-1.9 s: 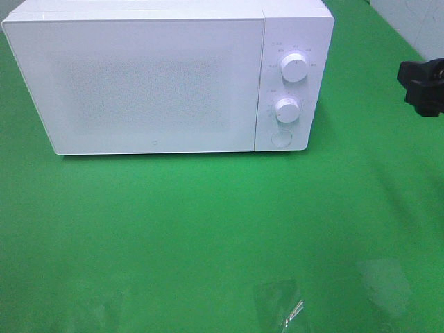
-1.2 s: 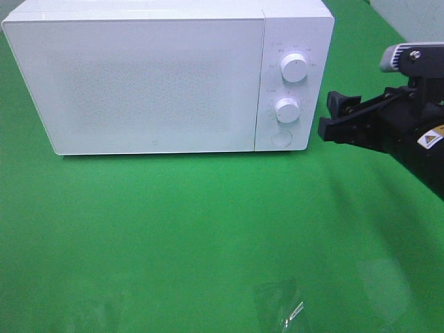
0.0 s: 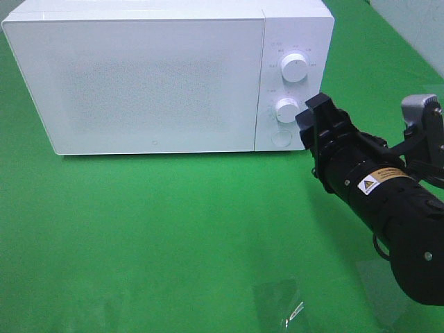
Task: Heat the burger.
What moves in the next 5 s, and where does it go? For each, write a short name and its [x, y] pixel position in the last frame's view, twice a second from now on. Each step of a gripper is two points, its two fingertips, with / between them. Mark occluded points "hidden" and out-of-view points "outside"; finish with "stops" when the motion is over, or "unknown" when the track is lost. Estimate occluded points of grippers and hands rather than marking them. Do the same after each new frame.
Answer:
white microwave door: [141, 86] [141, 86] [141, 86] [141, 86] [141, 86] [141, 86] [141, 86] [141, 86] [127, 114] [105, 140] [85, 156]
right gripper: [300, 123]/[305, 117] [300, 153]/[302, 148] [295, 150]/[296, 145] [289, 147]/[290, 142] [284, 144]/[284, 139] [281, 142]/[282, 138] stops

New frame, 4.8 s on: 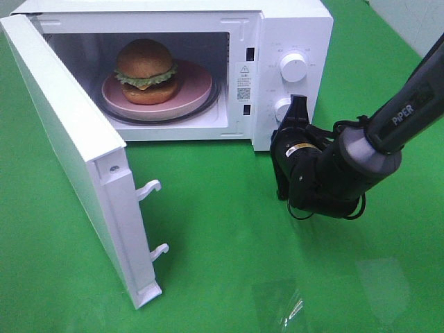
right gripper: [279, 140]/[280, 136] [280, 140]/[281, 136] [274, 136]/[276, 131] [268, 132]/[272, 125] [263, 135]/[266, 127] [258, 167]/[257, 156] [297, 169]/[293, 158] [312, 140]/[310, 126] [301, 128]/[297, 104] [283, 136]/[277, 104] [265, 144]/[256, 104]

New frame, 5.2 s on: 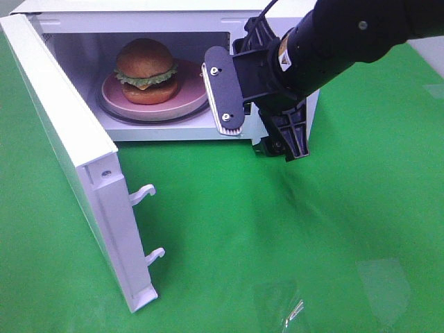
pink plate: [157, 89] [157, 89] [157, 89] [157, 89] [157, 89] [159, 91] [163, 93] [167, 96] [169, 100] [167, 104] [167, 108]
burger with lettuce: [146, 71] [146, 71] [146, 71] [146, 71] [146, 71] [148, 72] [152, 74] [157, 76] [159, 79] [155, 83] [156, 86]
right gripper: [258, 147]/[248, 104] [219, 136]/[212, 97] [198, 138]/[193, 95] [183, 136]/[180, 94] [177, 129]/[176, 96] [176, 125]/[175, 103] [179, 125]/[178, 107] [183, 125]/[182, 112] [186, 127]/[185, 117] [191, 132]/[190, 122] [205, 134]/[203, 125]

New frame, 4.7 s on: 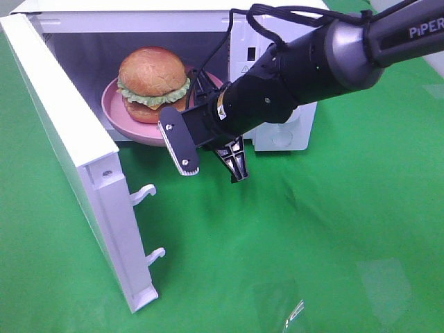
pink plate: [165, 105] [169, 110] [196, 119] [237, 130] [293, 159] [375, 167] [432, 163] [443, 162] hidden [443, 209] [443, 229]
burger with lettuce: [153, 85] [157, 87] [183, 96] [223, 104] [277, 130] [361, 137] hidden hidden hidden hidden hidden
right gripper: [194, 133]/[192, 123] [212, 135]/[210, 126] [248, 141]/[246, 131] [295, 158]/[291, 148] [356, 192]/[353, 182] [418, 205]/[418, 195] outside outside outside [439, 241]/[440, 230] [427, 244]/[431, 234]

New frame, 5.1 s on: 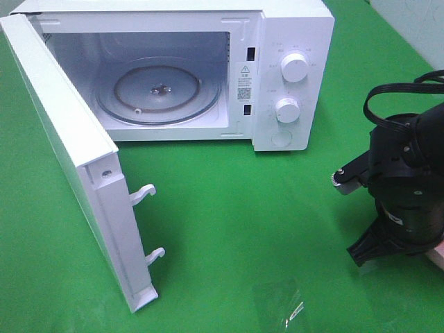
right gripper: [425, 244]/[429, 234] [416, 245]/[422, 230] [397, 250]/[408, 224] [378, 255]/[394, 217] outside outside outside outside outside outside outside

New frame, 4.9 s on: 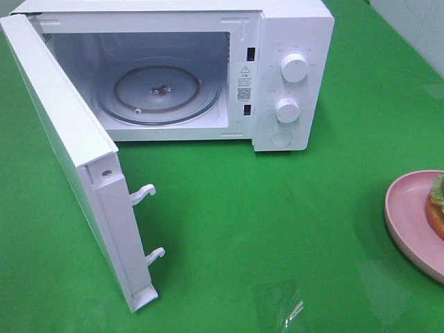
white microwave door: [83, 157] [83, 157] [83, 157] [83, 157] [83, 157] [83, 157] [89, 152] [117, 127] [139, 104] [141, 92] [141, 88]
left gripper: outside outside outside outside outside outside [45, 117]/[44, 159] [85, 112]/[85, 151] [125, 105]/[127, 140] [165, 93]/[174, 123] [196, 87]/[209, 115]

